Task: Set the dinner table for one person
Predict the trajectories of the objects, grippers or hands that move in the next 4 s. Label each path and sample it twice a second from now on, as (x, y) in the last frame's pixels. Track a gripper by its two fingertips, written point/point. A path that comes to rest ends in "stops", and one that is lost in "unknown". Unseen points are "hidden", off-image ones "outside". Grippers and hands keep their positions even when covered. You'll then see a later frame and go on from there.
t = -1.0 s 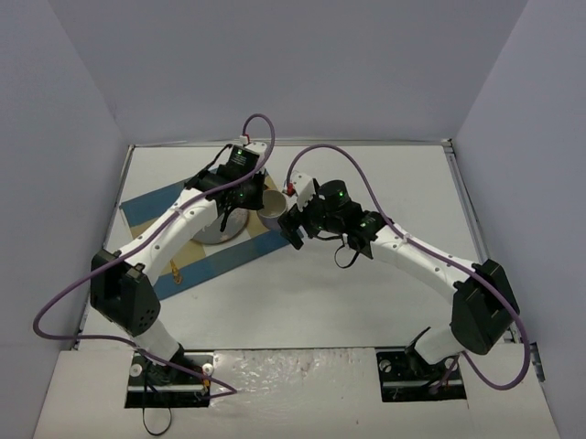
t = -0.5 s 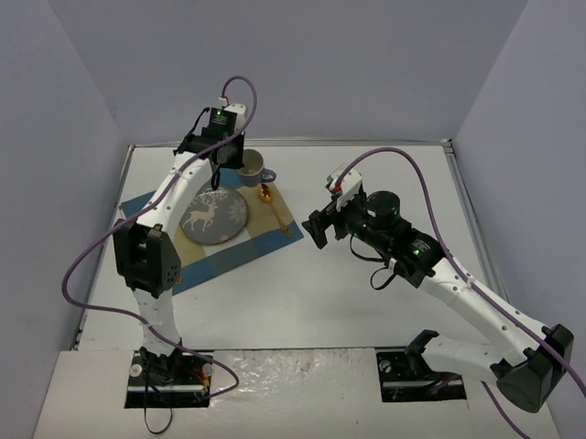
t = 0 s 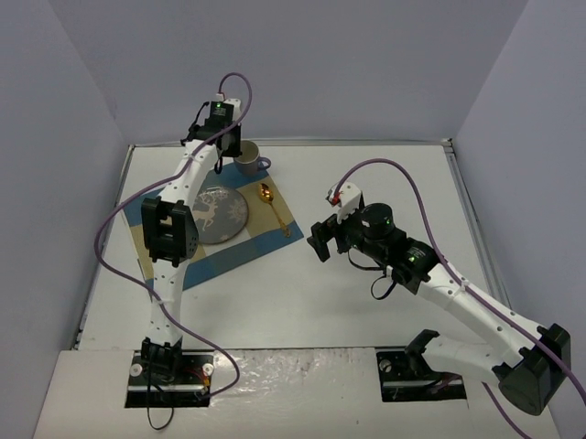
robot's left gripper: (234, 154)/(236, 154) (232, 154)/(234, 154) (234, 158)/(236, 158) (234, 158)/(238, 158) (226, 152)/(248, 151) (185, 136)/(220, 134) (104, 236)/(149, 224) (99, 279)/(140, 261) (94, 282)/(135, 263)
robot's right gripper: (307, 239)/(335, 217) (306, 241)/(334, 219) (304, 242)/(333, 221) (305, 243)/(333, 223) (305, 242)/(334, 222) (334, 222)/(370, 207) (382, 214)/(425, 211) (404, 219)/(449, 219) (409, 220)/(454, 223)

